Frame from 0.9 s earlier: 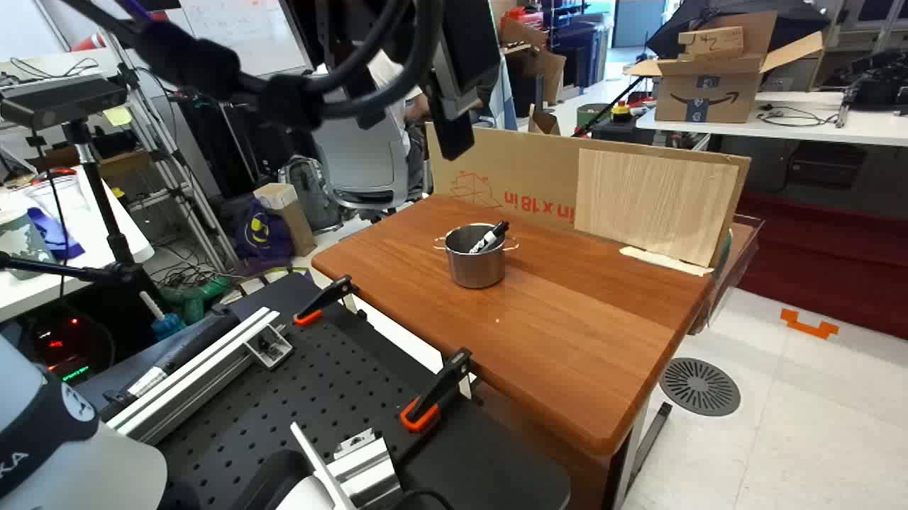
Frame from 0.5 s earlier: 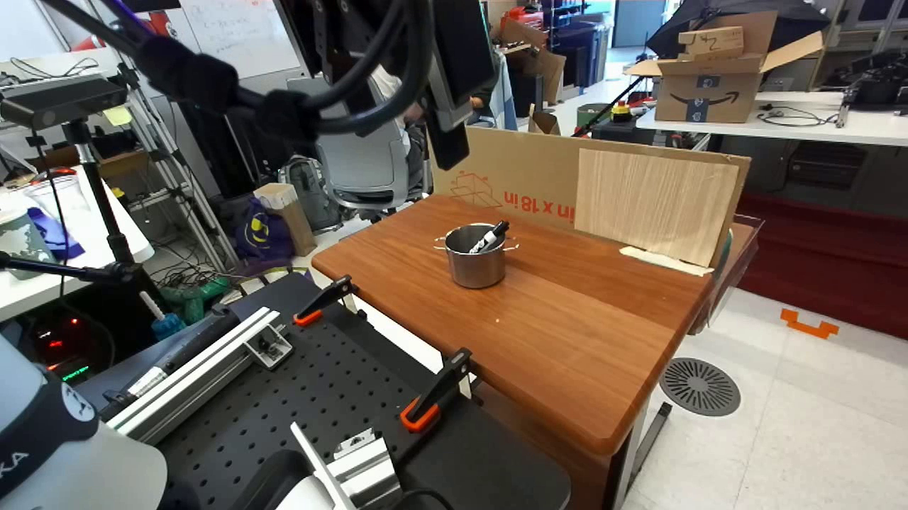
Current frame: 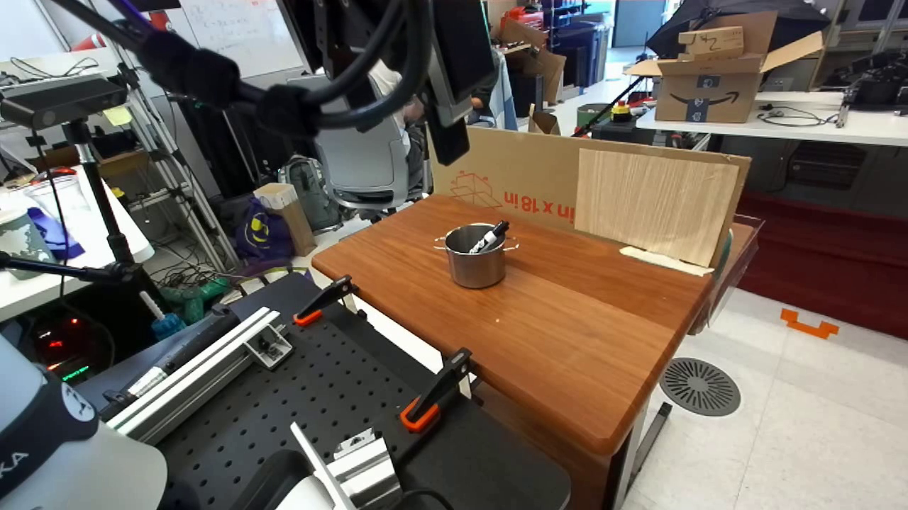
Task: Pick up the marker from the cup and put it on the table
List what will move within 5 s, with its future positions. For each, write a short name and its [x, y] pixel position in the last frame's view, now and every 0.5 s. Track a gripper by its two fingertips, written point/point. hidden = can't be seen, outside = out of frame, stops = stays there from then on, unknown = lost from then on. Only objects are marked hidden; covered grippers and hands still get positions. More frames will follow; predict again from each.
black and white marker: [484, 242] [484, 242] [484, 242] [484, 242] [484, 242] [484, 242] [484, 242] [484, 242] [484, 244] [481, 228] [482, 164]
gripper: [456, 157]/[376, 130] [440, 165]/[378, 132] [443, 170]/[401, 141] [443, 202]/[417, 174] [476, 210]/[454, 181] [501, 219]/[484, 189] [511, 235]/[496, 204] [508, 238]/[498, 217] [507, 233]/[505, 227] [512, 212]/[509, 206] [514, 139]/[511, 133]

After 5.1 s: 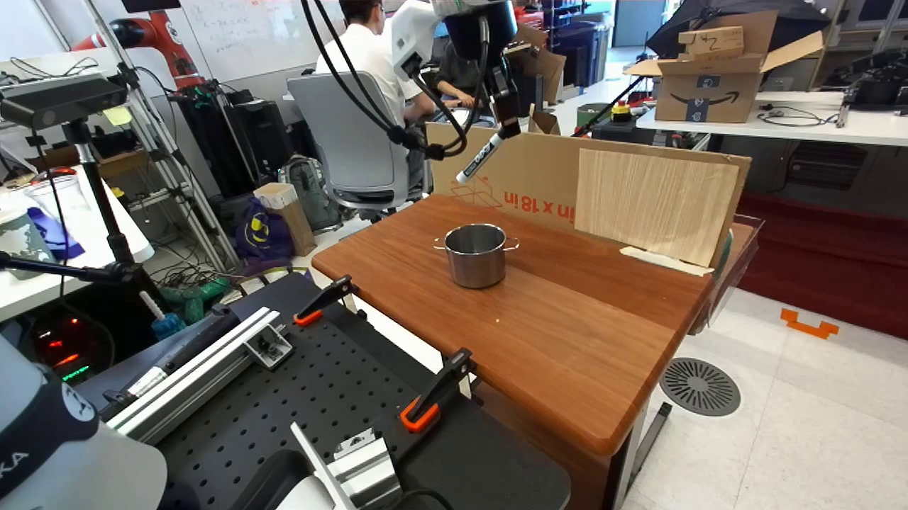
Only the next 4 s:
black and white marker: [482, 154] [452, 178] [449, 202] [451, 212] [455, 216] [457, 220] stops
gripper: [513, 134]/[510, 127] [482, 164]/[481, 157] [473, 195]/[474, 188] [469, 206]/[472, 199] [472, 211]/[475, 204] [483, 230]/[486, 224] [484, 231]/[490, 219] [480, 236]/[494, 209] [480, 233]/[494, 205]

